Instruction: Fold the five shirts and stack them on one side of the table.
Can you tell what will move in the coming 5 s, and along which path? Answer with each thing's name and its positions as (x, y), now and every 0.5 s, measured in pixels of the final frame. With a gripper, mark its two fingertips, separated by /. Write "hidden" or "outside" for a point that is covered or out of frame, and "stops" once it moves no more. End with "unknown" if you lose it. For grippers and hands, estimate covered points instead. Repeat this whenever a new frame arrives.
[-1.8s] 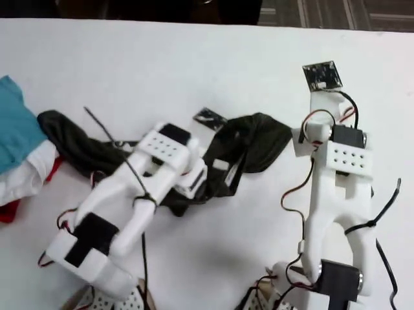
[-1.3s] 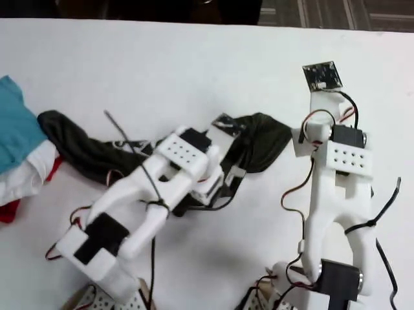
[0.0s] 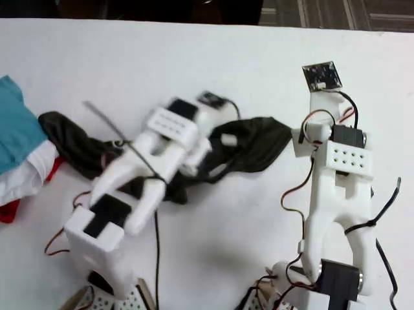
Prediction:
dark green printed T-shirt: (169, 156) (153, 156) (139, 160) (139, 160) (160, 154) (204, 147) (212, 152) (227, 153) (240, 157) stops
left gripper: (188, 169)/(183, 166) (145, 156)/(140, 154) (129, 162)/(124, 160) (129, 162)/(124, 160) (127, 155)/(122, 153) (115, 138)/(109, 136) (115, 138)/(110, 136) (166, 135)/(160, 132) (218, 160)/(199, 145) (210, 186)/(185, 167) (179, 194)/(159, 181)
right gripper: (301, 157)/(321, 156) (262, 164)/(280, 160) (207, 177)/(224, 169) (208, 175)/(215, 172) (235, 142)/(241, 140) (302, 126)/(309, 125) (314, 128)/(321, 128) (333, 135)/(339, 136) (348, 142)/(360, 144) (330, 145)/(347, 147) (303, 151)/(323, 151)

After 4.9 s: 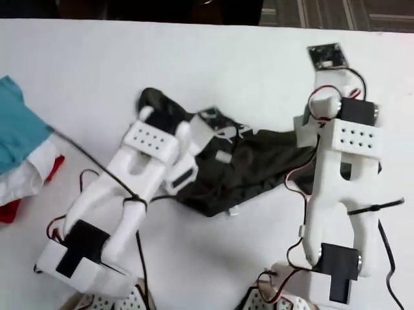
dark green printed T-shirt: (242, 159) (241, 156) (241, 152) (238, 151) (222, 157) (214, 160) (212, 160) (211, 157) (203, 158) (203, 160) (203, 161)
left gripper: (181, 196)/(160, 182) (170, 186)/(154, 177) (159, 177)/(149, 172) (144, 170)/(137, 167) (112, 168)/(100, 165) (107, 178)/(88, 173) (125, 195)/(109, 189) (124, 175)/(119, 172) (105, 165)/(100, 163) (110, 196)/(95, 191) (117, 212)/(101, 204)
right gripper: (303, 150)/(323, 150) (301, 156)/(320, 156) (299, 162)/(317, 161) (296, 167)/(314, 166) (291, 167)/(309, 165) (278, 167)/(296, 164) (268, 169)/(286, 165) (268, 169)/(286, 165) (265, 172)/(282, 169) stops

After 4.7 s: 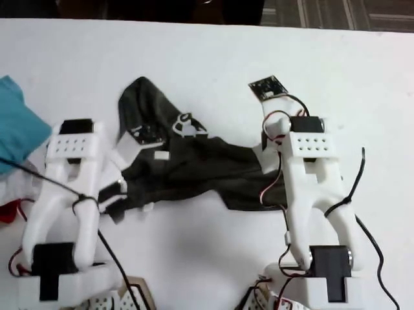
dark green printed T-shirt: (203, 161) (203, 161) (203, 161) (201, 162) (198, 163) (197, 164) (196, 165) (194, 167) (194, 166) (193, 164) (190, 162)
left gripper: (113, 208)/(93, 202) (120, 215)/(105, 205) (116, 213)/(109, 208) (108, 204)/(102, 200) (100, 195)/(94, 192) (97, 193)/(92, 189) (95, 203)/(89, 199) (90, 208)/(79, 202) (95, 201)/(83, 194) (92, 189)/(87, 185) (89, 179)/(83, 175)
right gripper: (265, 172)/(282, 169) (265, 172)/(282, 169) (265, 172)/(282, 169) (266, 180)/(283, 176) (266, 188)/(284, 183) (267, 193)/(285, 189) (267, 195)/(285, 190) (267, 194)/(285, 190) (267, 194)/(285, 190) (266, 198)/(283, 193) (259, 201)/(273, 197)

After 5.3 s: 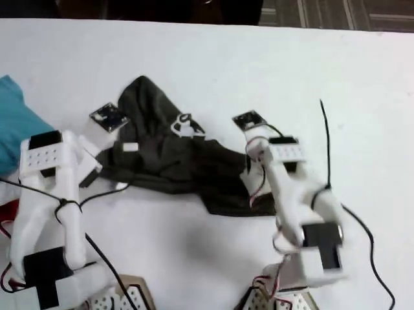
dark green printed T-shirt: (188, 161) (186, 152) (188, 149) (187, 149) (186, 150) (185, 152) (185, 150) (179, 140) (186, 119) (206, 93) (218, 120)
left gripper: (89, 178)/(83, 174) (89, 178)/(83, 174) (89, 178)/(83, 174) (89, 178)/(83, 174) (89, 178)/(83, 174) (89, 178)/(83, 174) (88, 178)/(83, 174) (89, 174)/(83, 170) (74, 128)/(68, 125) (58, 84)/(49, 81) (44, 95)/(34, 92)
right gripper: (252, 200)/(261, 196) (257, 154)/(264, 153) (261, 145)/(272, 144) (252, 169)/(267, 168) (245, 186)/(258, 183) (239, 202)/(249, 198) (237, 198)/(244, 196) (259, 160)/(265, 157) (285, 115)/(292, 113) (317, 54)/(329, 52) (361, 61)/(375, 61)

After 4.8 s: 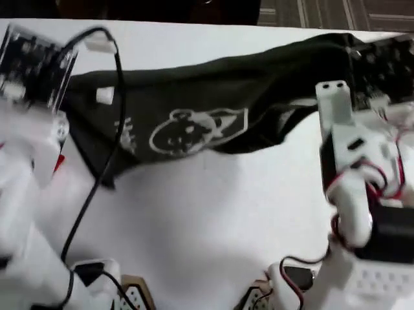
dark green printed T-shirt: (209, 105) (232, 142) (223, 184) (224, 191) (225, 198) (224, 191) (212, 141) (211, 142) (210, 154) (210, 163) (210, 169)
left gripper: (47, 92)/(38, 89) (40, 99)/(30, 98) (12, 139)/(2, 141) (20, 143)/(9, 145) (28, 148)/(16, 149) (41, 137)/(29, 138) (71, 79)/(62, 78) (91, 70)/(84, 69) (102, 94)/(96, 92) (101, 126)/(95, 124) (103, 149)/(97, 148)
right gripper: (336, 47)/(350, 46) (398, 83)/(411, 83) (409, 160)/(413, 161) (404, 159)/(412, 161) (399, 159)/(411, 161) (380, 135)/(394, 137) (317, 47)/(326, 46) (300, 68)/(308, 66) (289, 95)/(296, 94) (289, 131)/(296, 129) (289, 171)/(296, 169)

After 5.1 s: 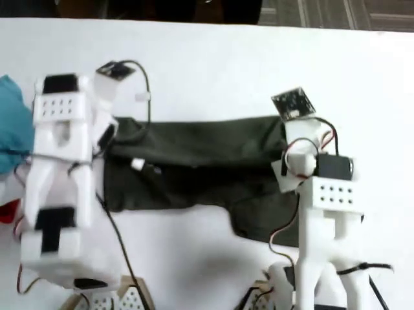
dark green printed T-shirt: (210, 170) (210, 173) (210, 174) (210, 174) (210, 174) (209, 172) (208, 164) (209, 154) stops
left gripper: (103, 154)/(98, 152) (108, 193)/(103, 191) (114, 206)/(107, 203) (106, 205)/(88, 197) (91, 156)/(67, 150) (115, 137)/(101, 134) (110, 125)/(105, 124) (108, 117)/(100, 116) (106, 117)/(90, 115) (115, 153)/(97, 149) (122, 181)/(106, 177)
right gripper: (289, 179)/(296, 177) (285, 203)/(291, 201) (280, 223)/(289, 221) (283, 222)/(301, 218) (289, 167)/(310, 163) (264, 143)/(278, 139) (269, 131)/(275, 129) (273, 120)/(281, 119) (283, 115)/(298, 114) (269, 149)/(289, 145) (249, 197)/(267, 190)

